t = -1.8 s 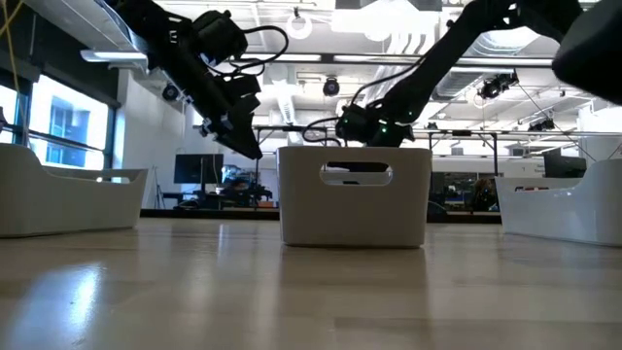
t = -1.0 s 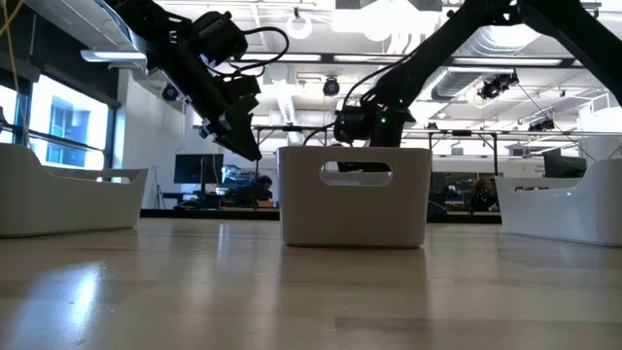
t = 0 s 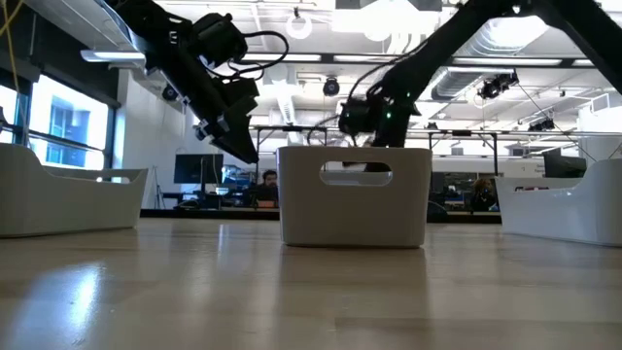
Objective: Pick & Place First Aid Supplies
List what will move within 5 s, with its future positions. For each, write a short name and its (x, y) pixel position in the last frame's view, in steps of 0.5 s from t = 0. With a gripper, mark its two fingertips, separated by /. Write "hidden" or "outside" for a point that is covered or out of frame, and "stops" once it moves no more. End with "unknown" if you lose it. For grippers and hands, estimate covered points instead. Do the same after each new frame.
small gray packet: hidden hidden hidden (430, 142) (496, 146) (586, 172) hidden hidden hidden hidden hidden
robot's left gripper: (252, 160)/(257, 159) (248, 163)/(254, 162) (252, 161)/(257, 159) (253, 160)/(258, 158) (252, 159)/(257, 157) (261, 153)/(266, 150) (267, 149)/(272, 146) (263, 152)/(268, 149) (259, 155)/(264, 152) (264, 132)/(269, 129) (262, 113)/(266, 109)
robot's right gripper: (376, 216)/(376, 216) (388, 203)/(388, 203) (419, 174)/(419, 174) (440, 135)/(440, 135) (501, 132)/(501, 132) (616, 163)/(616, 163) (593, 183)/(591, 182) (588, 218)/(585, 216) (570, 229)/(567, 226) (560, 196)/(559, 194) (493, 165)/(494, 165)

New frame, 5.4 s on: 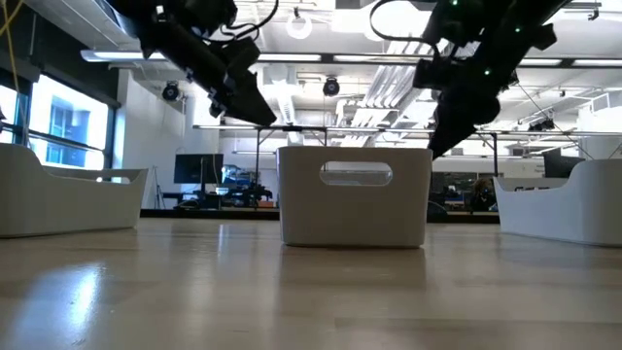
robot's left gripper: (271, 122)/(275, 118) (273, 120)/(277, 116) (270, 110)/(274, 105) (243, 83)/(246, 77) (221, 67)/(221, 59) (194, 47)/(193, 38) (193, 70)/(192, 61) (191, 75)/(187, 66) (190, 75)/(186, 66) (173, 89)/(169, 81) (170, 101)/(166, 94)
robot's right gripper: (426, 161)/(426, 160) (420, 163)/(420, 162) (433, 149)/(434, 149) (452, 83)/(452, 84) (488, 14)/(488, 14) (495, 18)/(495, 18) (510, 11)/(510, 11) (517, 4)/(517, 4) (520, 10)/(520, 10) (515, 10)/(515, 10) (489, 81)/(489, 81)

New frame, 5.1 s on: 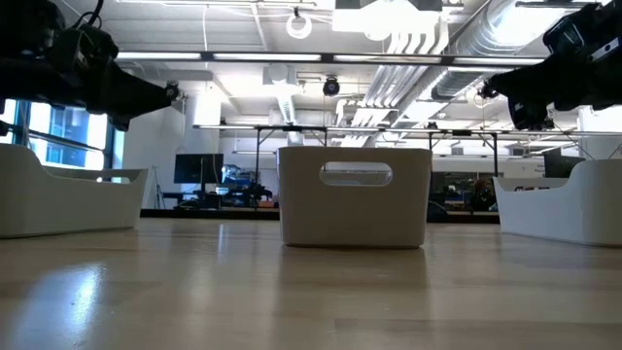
robot's left gripper: (170, 101)/(166, 94) (171, 103)/(168, 95) (171, 101)/(167, 94) (171, 105)/(168, 99) (171, 106)/(168, 100) (171, 106)/(168, 100) (171, 106)/(168, 100) (172, 111)/(169, 106) stops
robot's right gripper: (489, 82)/(489, 83) (481, 90)/(480, 91) stops

